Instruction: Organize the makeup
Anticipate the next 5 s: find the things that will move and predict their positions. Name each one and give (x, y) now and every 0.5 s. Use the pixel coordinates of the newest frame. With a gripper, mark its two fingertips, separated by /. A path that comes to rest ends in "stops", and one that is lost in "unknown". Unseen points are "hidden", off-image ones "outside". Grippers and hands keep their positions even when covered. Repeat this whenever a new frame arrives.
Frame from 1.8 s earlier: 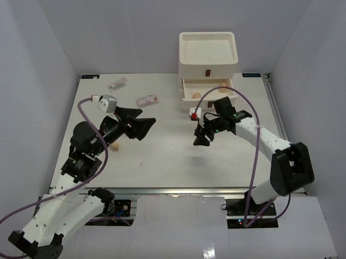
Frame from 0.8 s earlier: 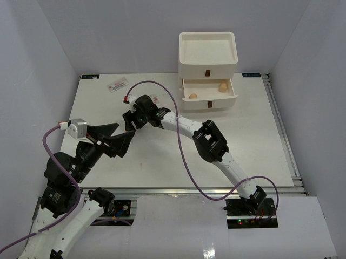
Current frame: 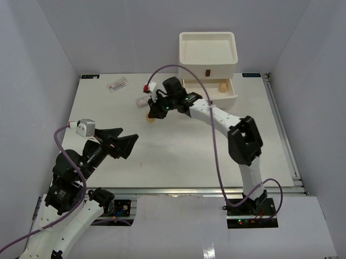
peach teardrop makeup sponge: (151, 118) (188, 105) (219, 95) stops
peach hourglass makeup sponge: hidden hidden hidden hidden hidden (115, 146) (123, 139) (132, 132) (149, 120) (187, 92) (202, 85)
robot's left gripper: (123, 128)/(138, 134) (133, 138)/(147, 143) (136, 142)/(150, 145) (138, 151)/(152, 147) (114, 149)/(128, 138) (109, 151)/(121, 140) (112, 147)/(118, 141) (119, 144)/(121, 142) (148, 120)/(149, 120) (191, 90)/(193, 90) (190, 88)/(199, 86)
robot's right gripper: (149, 116)/(150, 115) (211, 82)/(213, 81) (209, 88)/(221, 80) (211, 132)/(217, 118) (218, 128)/(224, 116) (219, 128)/(225, 115) (219, 128)/(225, 116) (220, 128)/(226, 116) (221, 127)/(227, 116) (223, 126)/(230, 115) (224, 126)/(231, 115)

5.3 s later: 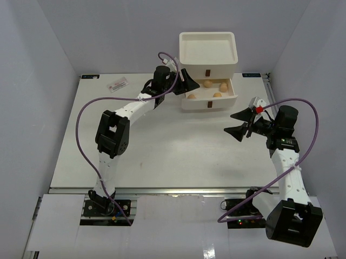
peach hourglass makeup sponge: (208, 84) (209, 92) (210, 92) (210, 92) hidden hidden hidden hidden hidden hidden hidden
white drawer with brown tab: (209, 94) (209, 94) (209, 94) (208, 94) (206, 88) (206, 85) stops
robot's left gripper: (190, 88)/(199, 86) (163, 101)/(173, 104) (145, 120)/(158, 125) (141, 119)/(154, 123) (140, 118)/(154, 123) (139, 118)/(153, 123) (139, 118)/(153, 123) (140, 118)/(154, 123) (140, 119)/(154, 124) (141, 120)/(155, 124) (142, 122)/(156, 125)
robot's right gripper: (224, 128)/(230, 115) (215, 141)/(217, 126) (211, 125)/(211, 122) (209, 122)/(209, 119) (205, 97)/(206, 93) (205, 96)/(207, 91) (204, 98)/(208, 89) (198, 101)/(208, 95) (198, 99)/(208, 99) (202, 96)/(208, 96) (205, 94)/(205, 94)

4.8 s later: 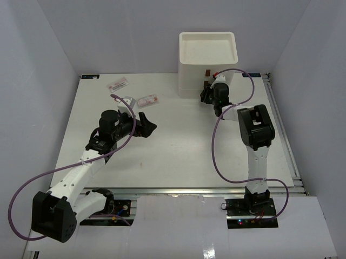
white drawer with brown tab: (204, 93) (206, 99) (208, 103) stops
pink eyelash case: (147, 101) (147, 101) (147, 101) (147, 101) (147, 101) (147, 101) (148, 100) (148, 100) (150, 102) (153, 108) (156, 112)
robot's left gripper: (142, 122)/(156, 125) (142, 122)/(156, 125) (144, 123)/(158, 126) (147, 110)/(161, 112) (144, 106)/(155, 113) (144, 95)/(154, 105) (146, 88)/(154, 101) (145, 88)/(152, 100) (143, 93)/(149, 103) (146, 100)/(151, 109) (149, 105)/(155, 112)
robot's right gripper: (202, 94)/(208, 95) (206, 98)/(206, 98) (208, 113)/(211, 113) (205, 114)/(217, 108) (214, 129)/(221, 114) (219, 135)/(225, 120) (221, 134)/(228, 120) (223, 133)/(229, 119) stops

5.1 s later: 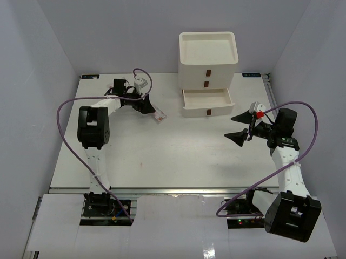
pink eyelash case: (157, 113) (156, 113) (156, 113) (158, 113) (159, 112) (157, 113) (157, 115) (178, 111) hidden (200, 103) (200, 103)
robot's left gripper: (147, 105)/(154, 110) (134, 105)/(147, 98) (145, 113)/(157, 103) (151, 116)/(163, 107) (151, 115)/(164, 107) (150, 114)/(160, 110) (151, 114)/(163, 112) (170, 105)/(179, 110) (204, 90)/(209, 102) (204, 88)/(209, 102) (200, 87)/(207, 102)
robot's right gripper: (224, 134)/(231, 118) (225, 133)/(232, 117) (226, 133)/(233, 117) (226, 132)/(234, 117) (227, 132)/(234, 116) (227, 132)/(235, 116) (227, 132)/(235, 116) (227, 132)/(235, 116) (230, 131)/(239, 115) stops

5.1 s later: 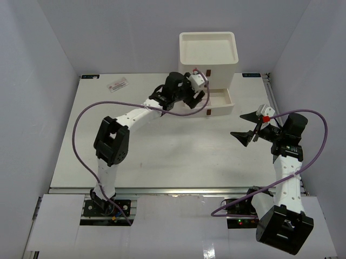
robot's left gripper: (191, 86)/(200, 98) (104, 96)/(114, 88) (107, 80)/(121, 81) (116, 76)/(128, 84) (110, 75)/(122, 82) (112, 79)/(124, 87) (112, 80)/(123, 87) (109, 78)/(121, 86) (110, 81)/(121, 88) (114, 84)/(123, 91) (123, 90)/(134, 94)

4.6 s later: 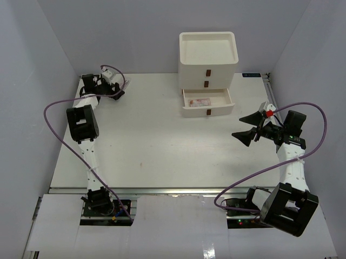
robot's left gripper: (116, 86)/(125, 93) (121, 90)/(132, 93) (116, 86)/(127, 82) (116, 81)/(128, 75) (120, 83)/(132, 75) (122, 86)/(134, 77) (124, 86)/(135, 79) (123, 86)/(135, 80) (123, 87)/(135, 81) (118, 97)/(131, 91) (119, 93)/(132, 90)

